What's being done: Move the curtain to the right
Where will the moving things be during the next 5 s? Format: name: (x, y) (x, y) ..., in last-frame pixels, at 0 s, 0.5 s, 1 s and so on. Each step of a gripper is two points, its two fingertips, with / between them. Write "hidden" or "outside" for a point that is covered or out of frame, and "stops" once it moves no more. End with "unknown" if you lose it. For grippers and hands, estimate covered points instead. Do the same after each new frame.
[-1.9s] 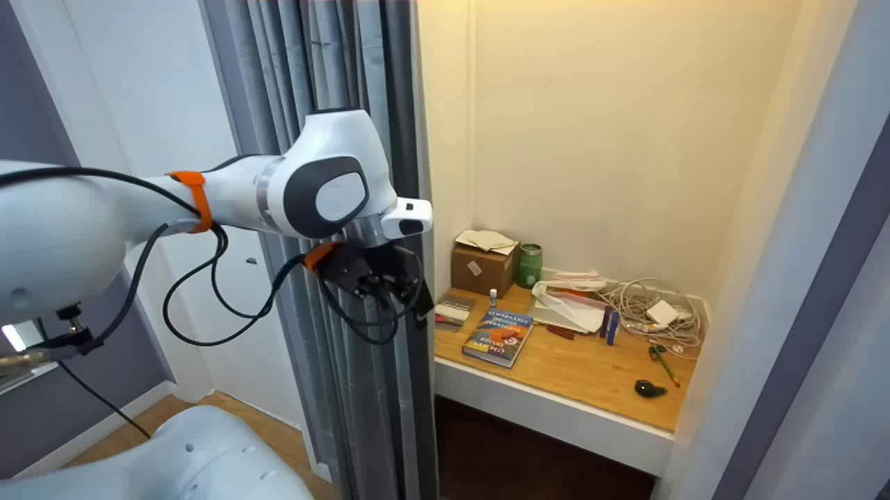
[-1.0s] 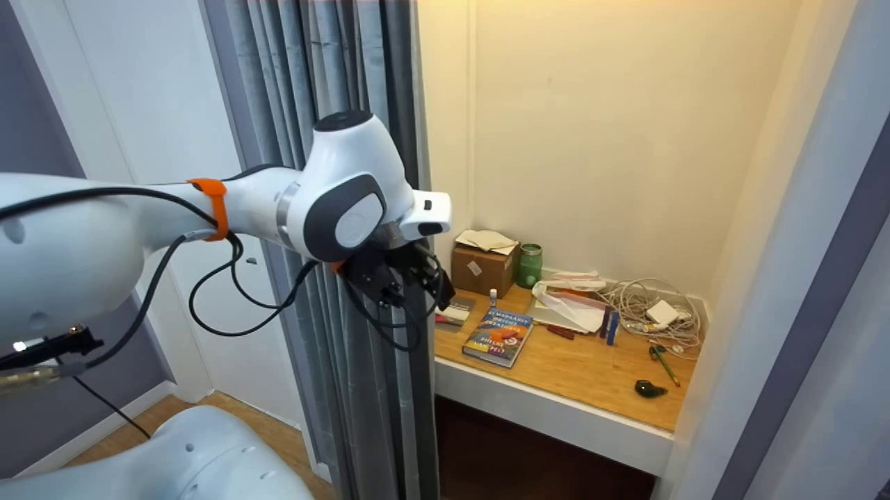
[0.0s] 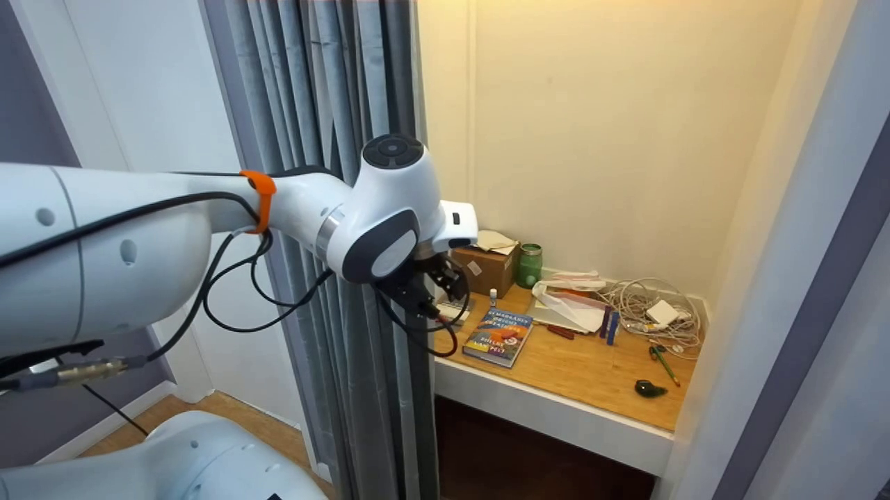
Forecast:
grey curtain: (350, 229) (350, 229) (352, 229) (365, 232) (380, 235) (395, 239) (409, 237) (440, 237) (469, 241) (485, 241) (502, 238)
gripper: (455, 295)/(422, 272) (451, 283)/(418, 263) (445, 271)/(428, 261) (470, 256)/(469, 256) (517, 256)/(516, 256) (523, 255)/(522, 255) (556, 257)/(555, 256) (625, 246)/(624, 245) (679, 244)/(678, 243) (710, 246)/(709, 245) (755, 261)/(754, 260)

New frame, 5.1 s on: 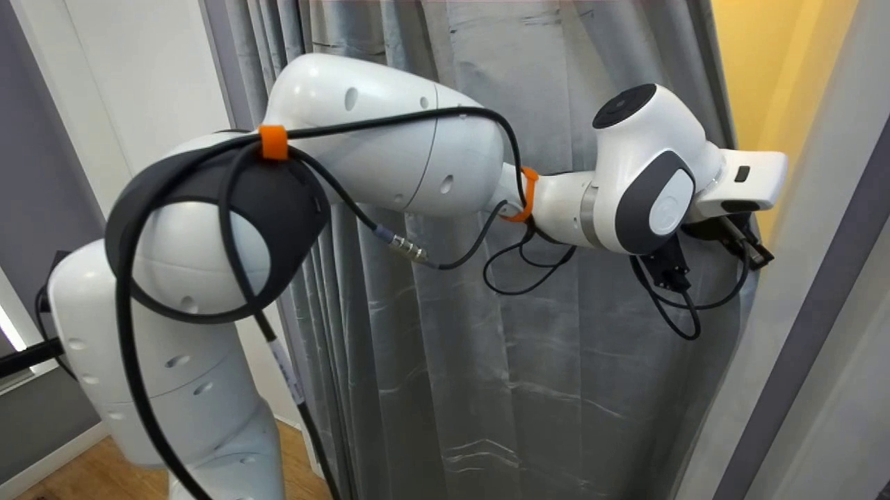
grey curtain: (505, 237) (528, 237) (545, 235) (558, 235) (564, 235) (565, 239) (480, 226) (447, 222) stops
gripper: (761, 265)/(760, 264) (794, 289)/(793, 288) (832, 312)/(831, 311) (848, 328)/(847, 326) (867, 338)/(867, 336) (850, 405)/(854, 391) (834, 470)/(835, 428) (829, 460)/(803, 402) (776, 421)/(738, 363) (728, 377)/(681, 325) (689, 317)/(633, 277)

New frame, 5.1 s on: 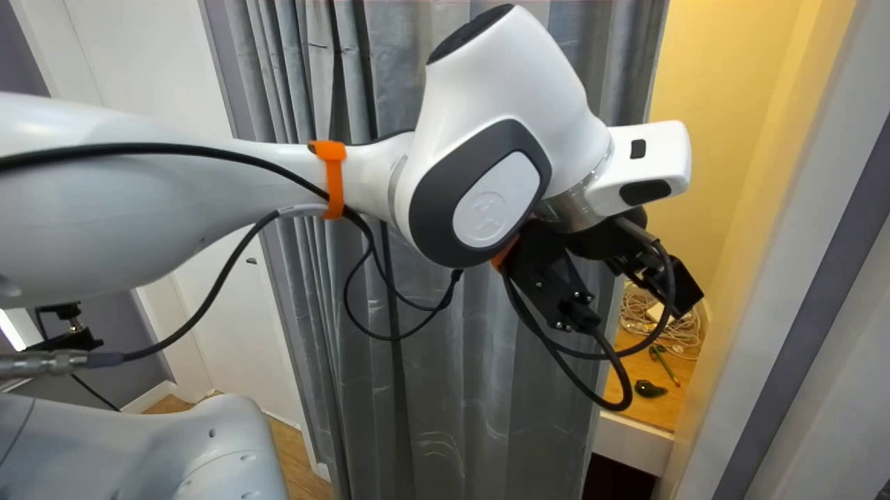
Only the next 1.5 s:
gripper: (684, 310)/(627, 271) (649, 277)/(591, 243) (635, 268)/(575, 239) (632, 275)/(572, 244)

